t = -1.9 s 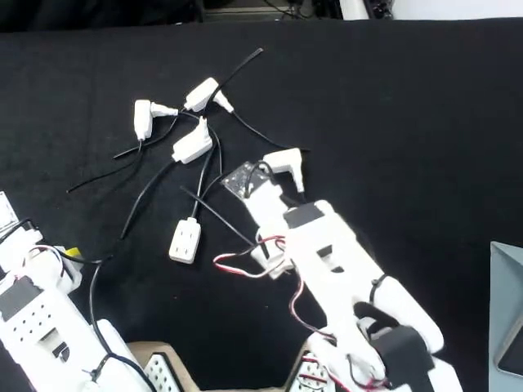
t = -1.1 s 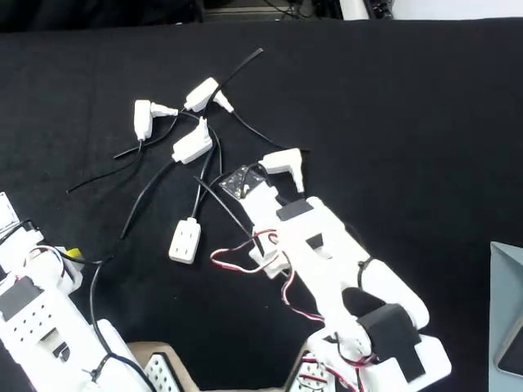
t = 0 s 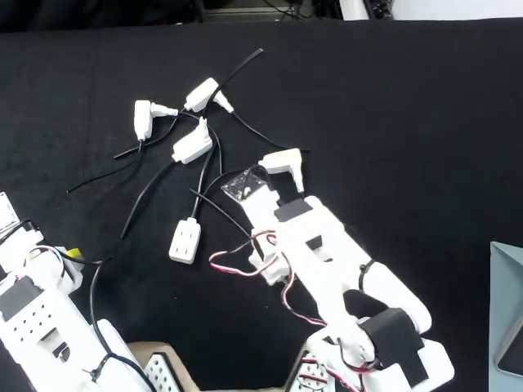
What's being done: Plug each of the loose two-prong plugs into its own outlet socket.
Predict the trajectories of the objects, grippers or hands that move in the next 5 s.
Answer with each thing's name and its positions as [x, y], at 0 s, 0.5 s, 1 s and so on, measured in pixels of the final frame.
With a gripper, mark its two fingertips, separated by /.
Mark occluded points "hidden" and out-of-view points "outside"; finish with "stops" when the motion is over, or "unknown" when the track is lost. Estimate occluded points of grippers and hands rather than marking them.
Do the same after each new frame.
white two-prong plug with black cord: [257, 254] [257, 228] [257, 202] [240, 217] [224, 231] [231, 227] [246, 215] [249, 212] [249, 212] [249, 213] [235, 226]
white outlet socket with black cord: [186, 240] [186, 240] [186, 240] [186, 240] [186, 240] [186, 240] [186, 240] [189, 239] [193, 238] stops
left gripper: [64, 251]/[57, 256] [75, 236]/[68, 241] [87, 222]/[78, 225] [133, 215]/[125, 216] [180, 209]/[171, 207] [179, 209]/[169, 207] [170, 226]/[160, 223] [184, 229]/[173, 224] [203, 228]/[191, 221] [215, 221]/[201, 212] [125, 214]/[112, 214]
right gripper: [252, 257]/[262, 249] [252, 236]/[263, 227] [252, 214]/[263, 205] [236, 228]/[247, 217] [220, 241]/[230, 229] [225, 235]/[237, 225] [240, 222]/[253, 213] [244, 220]/[257, 211] [244, 220]/[257, 211] [244, 220]/[257, 212] [230, 233]/[242, 223]

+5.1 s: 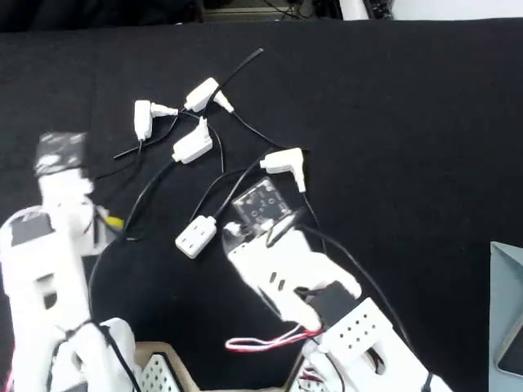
white two-prong plug with black cord: [232, 229] [195, 225] [192, 229] [189, 234] [187, 238] [185, 240] [185, 241] [186, 241] [187, 242] [187, 242] hidden
white outlet socket with black cord: [196, 237] [196, 237] hidden hidden hidden hidden hidden hidden [197, 238] [197, 238] [195, 221]
left gripper: [103, 214]/[91, 216] [96, 231]/[85, 235] [96, 231]/[85, 235] [96, 231]/[85, 235] [96, 231]/[85, 235] [97, 232]/[86, 236] [103, 235]/[91, 238] [118, 240]/[102, 240] [132, 245]/[113, 242] [172, 257]/[144, 243] [184, 231]/[169, 225]
right gripper: [226, 236]/[239, 226] [188, 233]/[199, 222] [186, 237]/[196, 227] [184, 242]/[194, 231] [182, 246]/[192, 235] [182, 247]/[191, 235] [192, 242]/[202, 230] [219, 227]/[230, 216] [245, 212]/[258, 202] [259, 202]/[273, 194] [261, 201]/[275, 193]

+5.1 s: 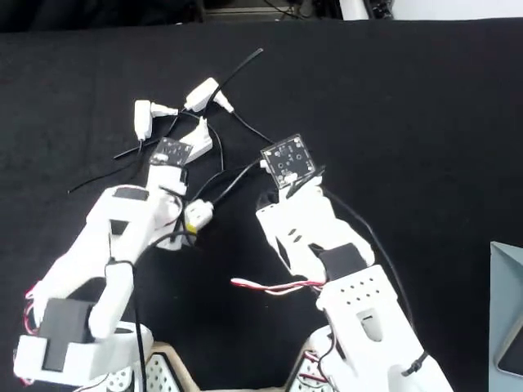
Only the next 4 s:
white outlet socket with black cord: [195, 217] [180, 189] stops
left gripper: [185, 224]/[172, 220] [163, 177]/[150, 176] [129, 175]/[109, 174] [101, 196]/[86, 197] [105, 217]/[95, 218] [121, 227]/[112, 227] [125, 238]/[116, 238] stops
right gripper: [261, 201]/[275, 193] [261, 201]/[275, 193] [271, 200]/[285, 192] [294, 209]/[305, 204] [303, 226]/[313, 223] [301, 244]/[310, 241] [302, 260]/[311, 257] stops

